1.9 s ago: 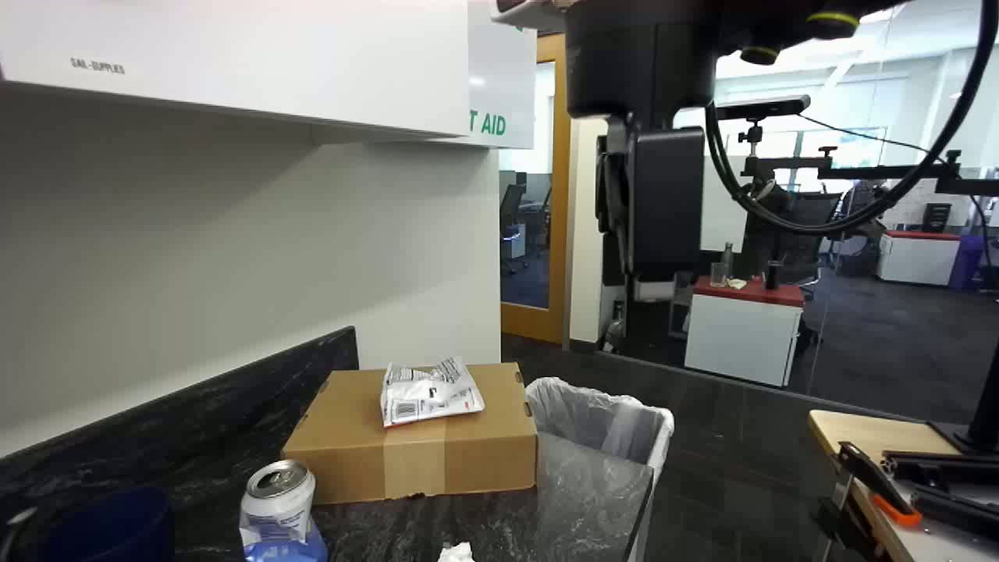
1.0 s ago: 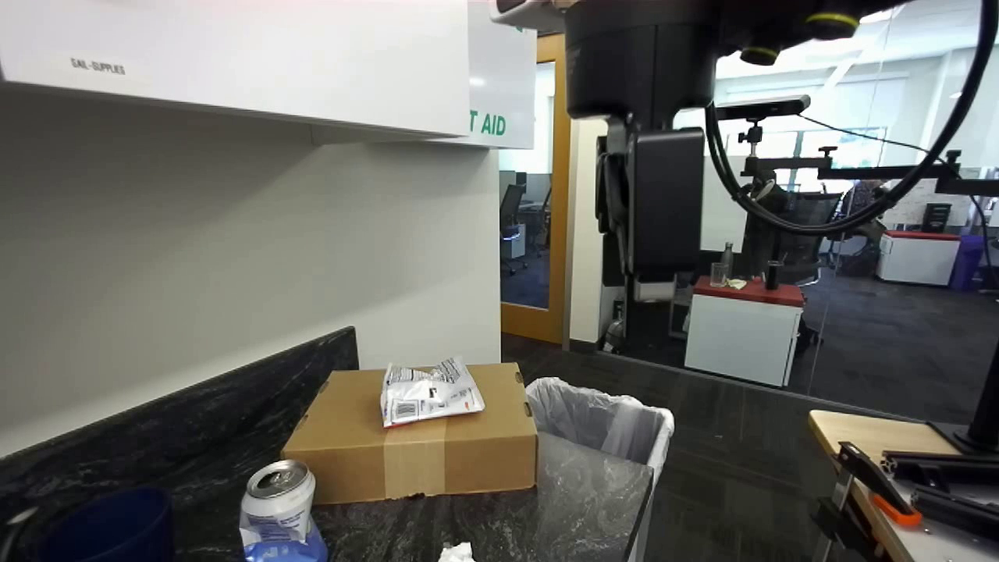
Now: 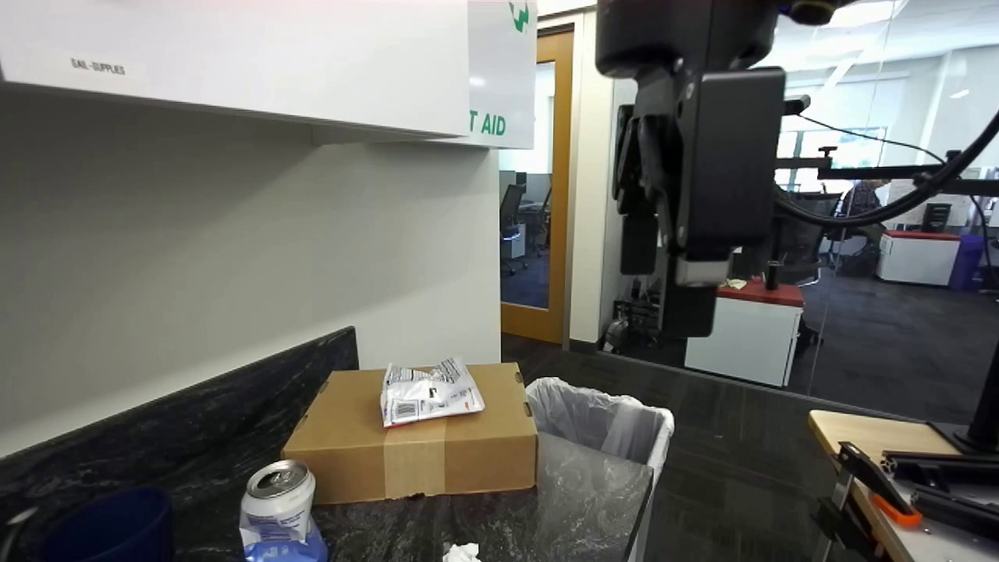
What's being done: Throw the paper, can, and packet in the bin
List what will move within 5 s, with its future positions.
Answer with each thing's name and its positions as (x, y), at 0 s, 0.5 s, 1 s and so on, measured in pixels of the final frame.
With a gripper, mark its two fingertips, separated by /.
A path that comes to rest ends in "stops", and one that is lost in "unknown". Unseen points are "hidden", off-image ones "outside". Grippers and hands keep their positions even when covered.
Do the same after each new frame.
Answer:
gripper: (634, 271)/(677, 325) (647, 365)/(695, 456) (580, 519)/outside (477, 490)/outside (486, 499)/outside (514, 520)/outside (485, 538)/outside (446, 492)/outside (475, 510)/outside (489, 531)/outside (476, 534)/outside

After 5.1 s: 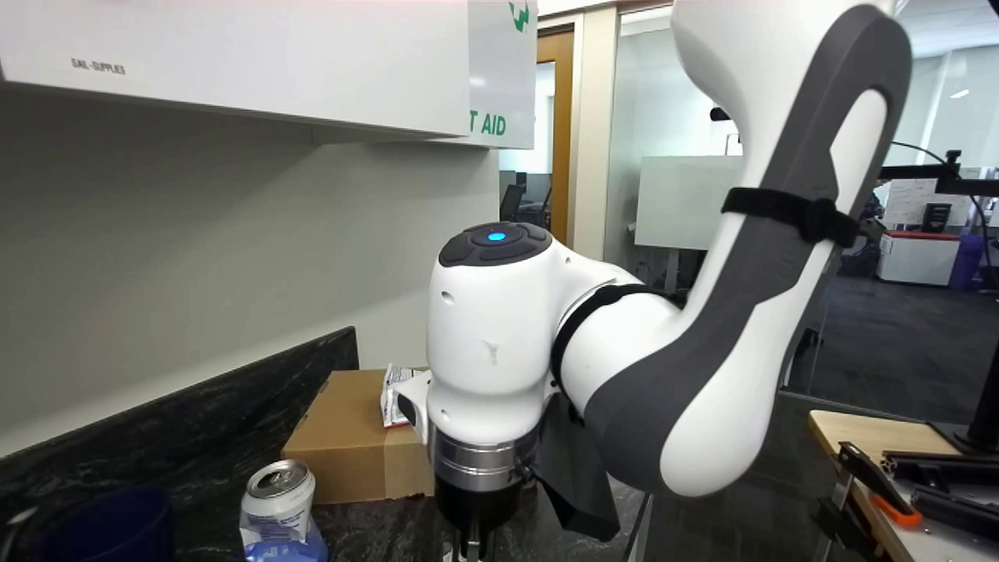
crumpled white paper: (459, 557) (458, 557) (457, 557) (458, 540) (475, 455) (506, 338) (537, 285) (577, 236) (615, 210) (618, 196) (607, 192)
gripper: (475, 533)/outside (470, 544)/outside outside (470, 557)/(469, 560) (481, 454)/(480, 458) (519, 329)/(517, 331) (540, 279)/(537, 281) (584, 233)/(582, 234) (628, 205)/(627, 206) (624, 194)/(623, 195) (610, 191)/(609, 192)

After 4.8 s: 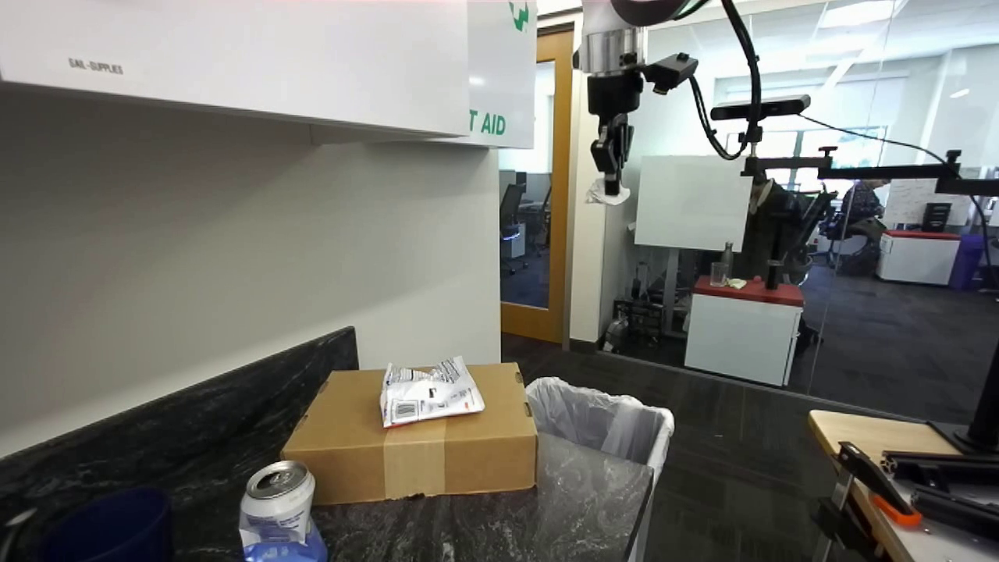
gripper: (614, 192)/(613, 193) (610, 187)/(608, 190) (610, 177)/(601, 191) (611, 173)/(604, 192) (616, 186)/(621, 199) (636, 214)/(666, 227) (641, 311)/(699, 363) (596, 446)/outside (499, 476)/outside (471, 486)/outside (385, 518)/outside

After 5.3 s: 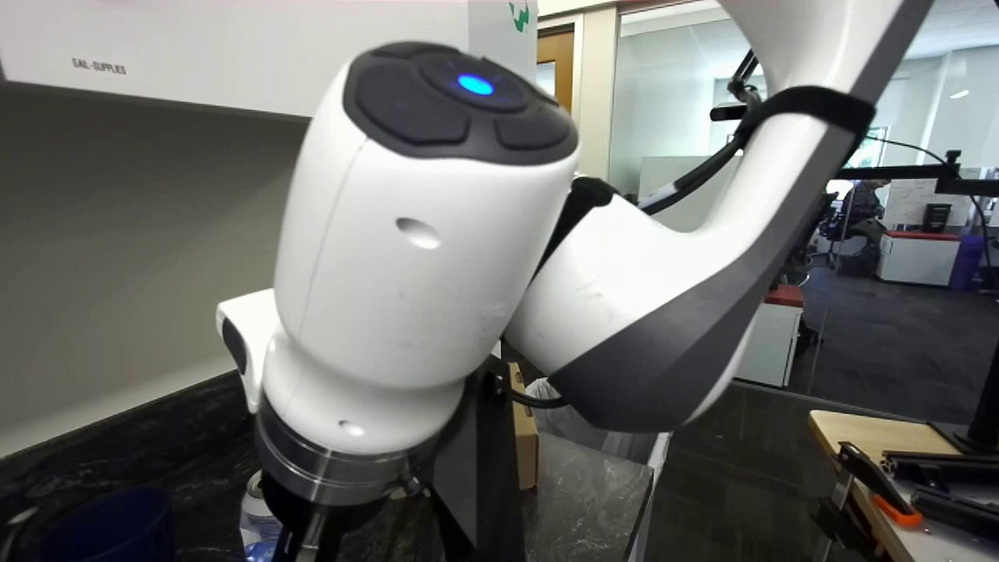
blue and white can: (283, 523) (283, 523) (283, 523) (283, 523) (283, 523) (283, 523) (273, 534) (281, 541) (311, 522) (359, 463) (404, 411)
gripper: (318, 494)/outside (301, 442)/(270, 549) (295, 459)/outside (263, 455)/(226, 558) (296, 450)/(267, 541) (299, 459)/(271, 551) (289, 485)/(269, 550) (297, 485)/(276, 548) (333, 480)/(303, 551) (392, 391)/(364, 451) (429, 348)/(397, 399)

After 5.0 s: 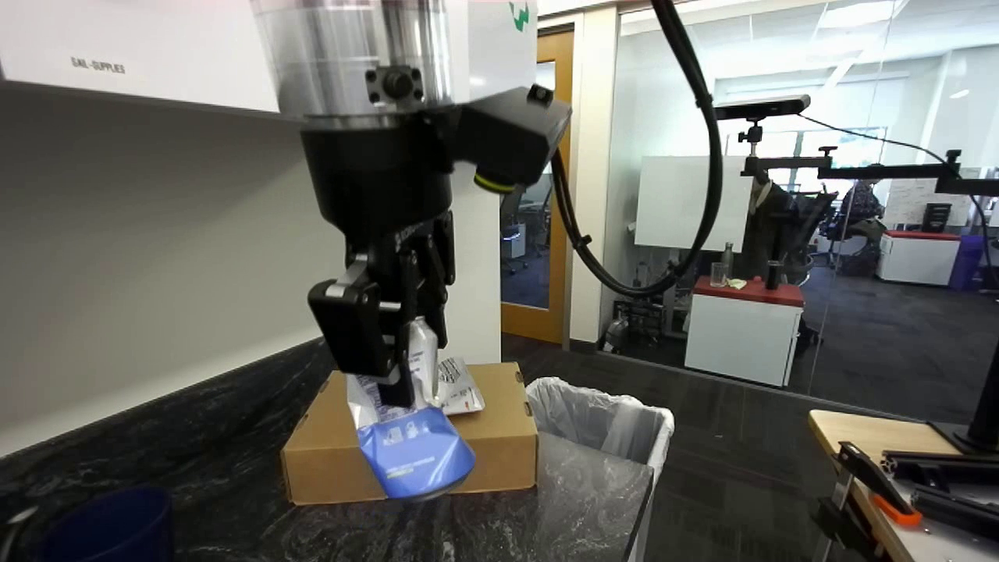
blue and white can: (404, 411) (472, 285) (524, 247) (557, 208) (584, 186) (585, 200) (587, 257) hidden hidden hidden hidden
gripper: (429, 348)/(397, 399) (493, 245)/(466, 272) (545, 217)/(519, 237) (581, 184)/(555, 198) (607, 164)/(583, 177) (603, 180)/(583, 194) (605, 185)/(585, 201) (607, 179)/(582, 201) (600, 187)/(584, 205) (623, 164)/(619, 180) (650, 179)/(672, 200)

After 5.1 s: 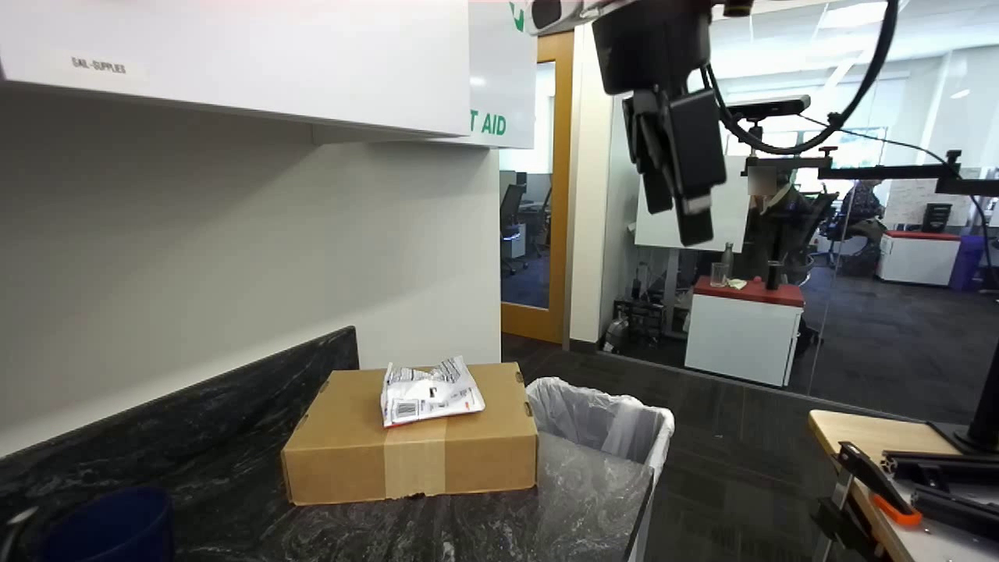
gripper: (659, 211)/(691, 240) (676, 312)/(729, 373) (524, 385)/(540, 465) (462, 346)/(464, 417) (464, 316)/(460, 383) (478, 312)/(469, 373) (477, 330)/(463, 390) (477, 330)/(462, 390) (474, 324)/(451, 377) (486, 327)/(455, 375) (490, 350)/(454, 395)

